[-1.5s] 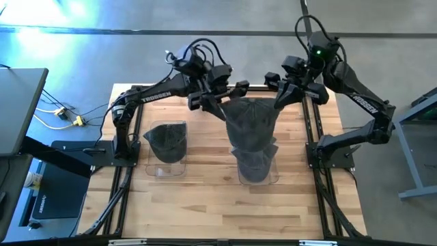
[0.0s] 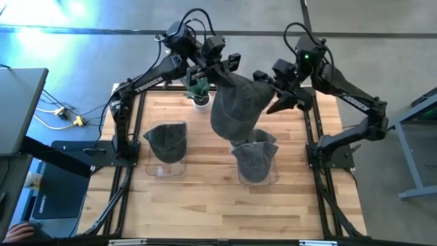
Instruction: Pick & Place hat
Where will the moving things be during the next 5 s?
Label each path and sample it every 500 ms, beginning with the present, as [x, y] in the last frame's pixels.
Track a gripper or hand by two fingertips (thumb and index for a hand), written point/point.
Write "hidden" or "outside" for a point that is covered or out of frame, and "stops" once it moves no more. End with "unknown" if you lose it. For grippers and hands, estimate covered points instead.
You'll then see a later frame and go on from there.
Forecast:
dark green baseball cap: [240, 106] [245, 109] [250, 112] [254, 114] [253, 114] [253, 114] [224, 120] [196, 126] [168, 131] [169, 137] [170, 143]
human hand: [27, 223]/[33, 228] outside outside outside [28, 226]/[37, 226] [45, 233]/[55, 230] [42, 232]/[52, 229] [39, 231]/[50, 228] [36, 230]/[47, 226] [41, 232]/[52, 228] [45, 233]/[55, 230]
robot's left gripper: [234, 86]/[234, 86] [234, 91]/[234, 91] [237, 104]/[227, 107] [243, 96]/[237, 98] [258, 98]/[252, 99] [256, 98]/[256, 98] [239, 105]/[239, 105] [214, 113]/[214, 113] [183, 122]/[183, 122] [179, 129]/[179, 129] [178, 136]/[178, 136]
robot's right gripper: [267, 113]/[254, 105] [274, 111]/[273, 110] [276, 111]/[275, 111] [272, 111]/[272, 111] [263, 113]/[263, 112] [263, 114]/[261, 112] [268, 94]/[266, 88] [268, 90]/[267, 84] [255, 86]/[254, 80] [250, 83]/[249, 77] [250, 79]/[248, 74]

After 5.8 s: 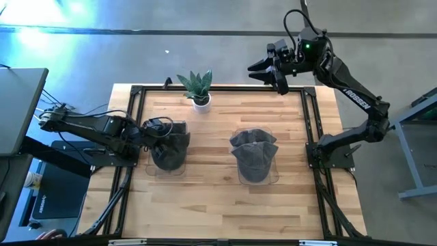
robot's left gripper: [170, 140]/[172, 143] [167, 131]/[171, 136] [165, 134]/[170, 140] [175, 144]/[176, 146] [170, 137]/[170, 138] [168, 130]/[170, 138] [155, 151]/[156, 156] [155, 143]/[155, 143] [163, 149]/[163, 149] [191, 132]/[191, 132] [201, 134]/[201, 134]
robot's right gripper: [249, 76]/[248, 70] [249, 77]/[248, 71] [250, 78]/[248, 72] [250, 82]/[249, 76] [250, 81]/[249, 76] [250, 81]/[249, 76] [250, 82]/[249, 77] [250, 86]/[248, 81] [259, 107]/[256, 102] [289, 129]/[285, 124] [290, 137]/[290, 136]

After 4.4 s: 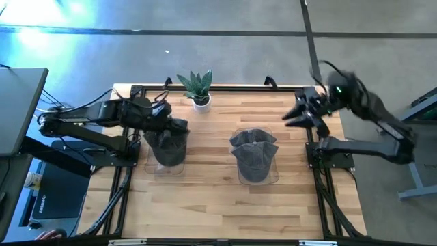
human hand: [46, 232]/[55, 230] [45, 232]/[55, 230] [41, 231]/[51, 229] [23, 230]/[34, 226] [16, 226]/[25, 226] [16, 227]/[21, 232] stops
robot's left gripper: [187, 133]/[187, 133] [201, 136]/[201, 136] [203, 131]/[203, 131] [205, 130]/[205, 130] [201, 139]/[202, 139] [172, 141]/[172, 141] [168, 149]/[168, 149] [171, 147]/[171, 147] [173, 136]/[173, 136] [174, 141]/[174, 141] [174, 142]/[174, 142]
robot's right gripper: [284, 124]/[281, 119] [292, 135]/[291, 134] [280, 142]/[280, 142] [273, 147]/[273, 147] stops

